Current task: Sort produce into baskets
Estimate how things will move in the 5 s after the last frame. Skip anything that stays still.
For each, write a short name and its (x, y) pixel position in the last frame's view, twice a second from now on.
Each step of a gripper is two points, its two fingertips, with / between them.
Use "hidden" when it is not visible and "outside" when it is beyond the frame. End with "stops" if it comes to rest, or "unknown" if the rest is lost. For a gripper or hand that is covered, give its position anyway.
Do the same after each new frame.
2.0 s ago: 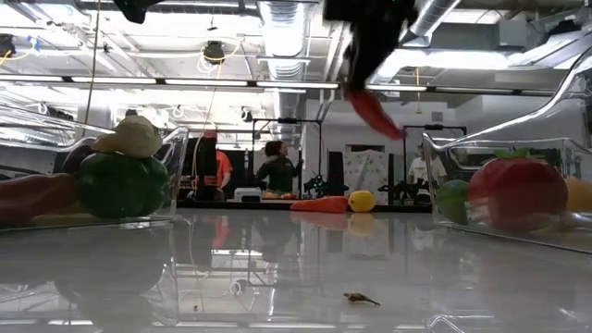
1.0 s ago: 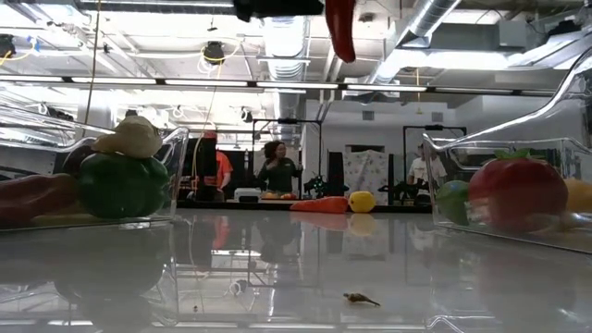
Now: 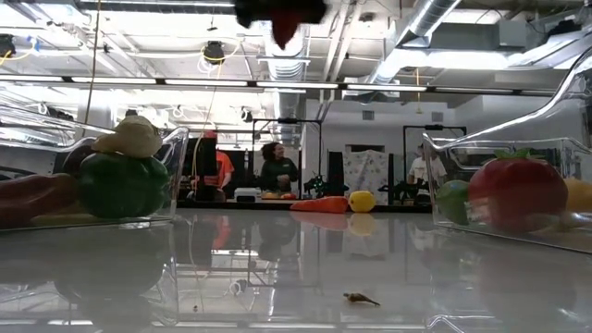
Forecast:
red chili pepper: (285, 17) (126, 43) (75, 169) (72, 170) stops
white garlic bulb: (134, 138) (137, 137) (152, 136) (160, 142) stops
robot's left gripper: (328, 14)/(332, 9) (164, 47)/(164, 40) (121, 90)/(120, 70) (198, 106)/(207, 99) (257, 142)/(265, 138) (273, 141)/(281, 137) (285, 129)/(290, 125) (261, 101)/(264, 95) (210, 116)/(209, 109) (204, 110)/(202, 101) (204, 111)/(201, 102)
robot's right gripper: outside (414, 13)/(405, 45) (418, 18)/(408, 50) (421, 44)/(415, 66) (411, 27)/(409, 49) (405, 61)/(404, 80) (392, 138)/(401, 149) (338, 150)/(352, 159) (316, 159)/(332, 161) (315, 189)/(330, 184) (328, 197)/(342, 190)

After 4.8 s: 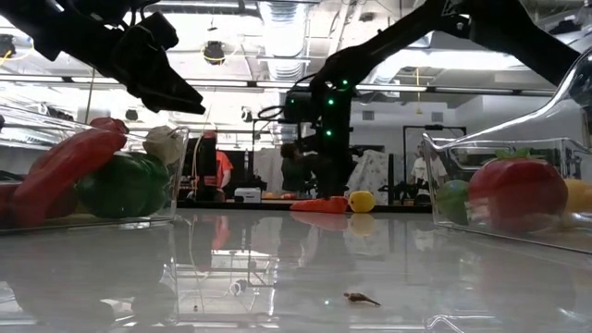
orange carrot: (321, 204) (321, 204) (319, 204) (317, 204) (287, 178) (260, 162) (234, 138) (220, 126) (210, 118) (184, 78) (158, 43)
robot's left gripper: (204, 111)/(202, 102) (202, 114)/(199, 105) (200, 117)/(197, 108) (199, 118)/(196, 110) (192, 112)/(188, 103) (180, 117)/(174, 110) (181, 116)/(176, 109) (190, 110)/(183, 102) (186, 108)/(185, 107) (157, 90)/(153, 87) (144, 52)/(139, 45)
robot's right gripper: (326, 198)/(340, 191) (326, 202)/(340, 195) (329, 202)/(337, 199) (329, 201)/(335, 199) (307, 173)/(311, 172) (282, 161)/(284, 160) (264, 139)/(266, 140) (241, 118)/(243, 119) (227, 108)/(232, 111) (250, 50)/(255, 64) (304, 79)/(310, 94)

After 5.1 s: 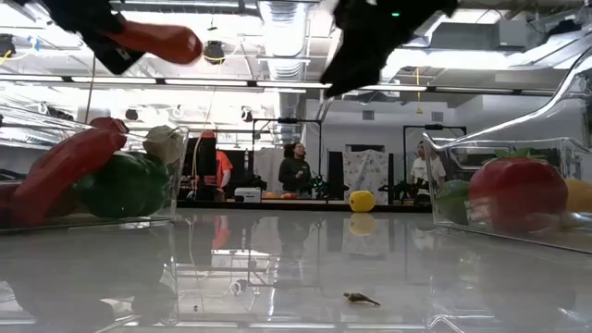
orange carrot: (154, 40) (49, 49) (26, 120) (30, 143) stops
robot's left gripper: (134, 47)/(128, 40) (25, 27)/(14, 16) (24, 56)/(5, 33) (147, 73)/(135, 53) (219, 26)/(216, 18) (215, 39)/(211, 31) (213, 45)/(209, 38) (207, 42)/(202, 34) (190, 41)/(184, 33) (189, 43)/(183, 36) (187, 47)/(181, 40)
robot's right gripper: (320, 82)/(326, 96) (333, 86)/(340, 102) (337, 88)/(343, 104) (339, 115)/(349, 124) (336, 169)/(351, 162) (341, 184)/(364, 176) (344, 192)/(370, 188) (349, 194)/(371, 190) (353, 196)/(373, 192) (348, 194)/(369, 191) (345, 203)/(370, 200)

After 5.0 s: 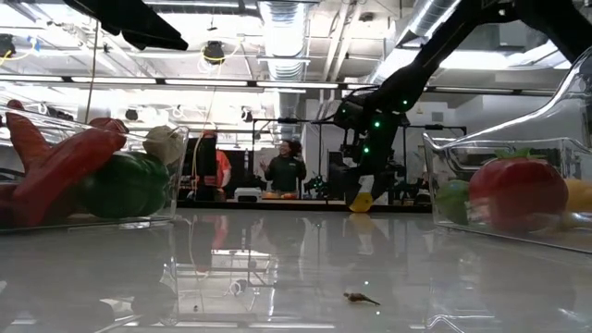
yellow lemon: (361, 202) (353, 190) (321, 133) (363, 78) (460, 93) (510, 166) stops
robot's left gripper: (187, 47)/(181, 40) (186, 49)/(180, 42) (187, 64)/(179, 58) (180, 63)/(170, 49) (184, 65)/(177, 57) (184, 66)/(177, 57) (194, 51)/(187, 42) (194, 72)/(186, 65) (181, 59)/(171, 48) stops
robot's right gripper: (345, 203)/(370, 200) (350, 205)/(367, 201) (294, 130)/(301, 139) (333, 78)/(331, 100) (475, 82)/(474, 101) (495, 87)/(498, 106) (435, 114)/(448, 124) (406, 161)/(422, 165) (393, 167)/(410, 171) (401, 178)/(420, 179) (406, 174)/(427, 176)

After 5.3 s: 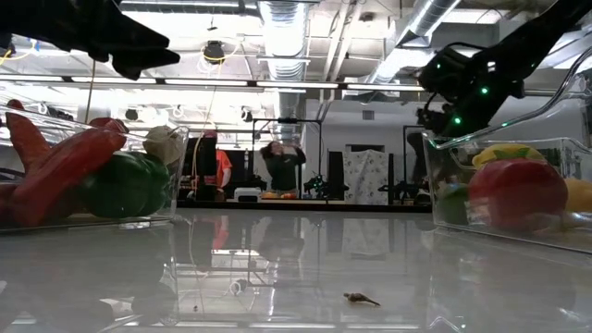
robot's left gripper: (178, 58)/(169, 46) (176, 62)/(167, 50) (177, 62)/(168, 51) (177, 63)/(168, 51) (177, 62)/(168, 50) (176, 46)/(165, 31) (176, 48)/(168, 30) (177, 42)/(167, 19) (160, 48)/(146, 22) (151, 64)/(133, 40) (148, 84)/(127, 63)
robot's right gripper: (409, 179)/(432, 179) (423, 187)/(448, 184) (430, 187)/(458, 188) (431, 205)/(457, 205) (437, 208)/(456, 207) (440, 197)/(449, 198) (487, 96)/(485, 114) (505, 80)/(490, 113) (489, 50)/(475, 82) (463, 51)/(458, 80) (457, 63)/(449, 89)

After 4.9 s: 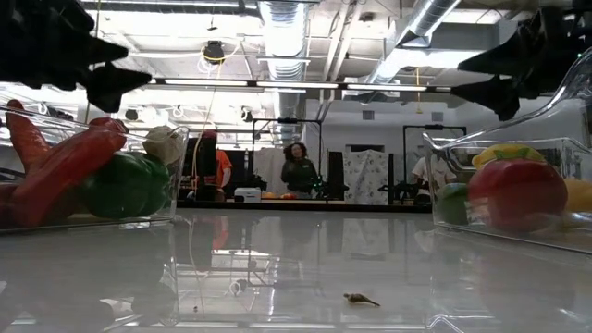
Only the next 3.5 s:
robot's right gripper: (456, 69)/(450, 95) (457, 53)/(448, 79) (453, 69)/(447, 93) (454, 103)/(449, 122) stops

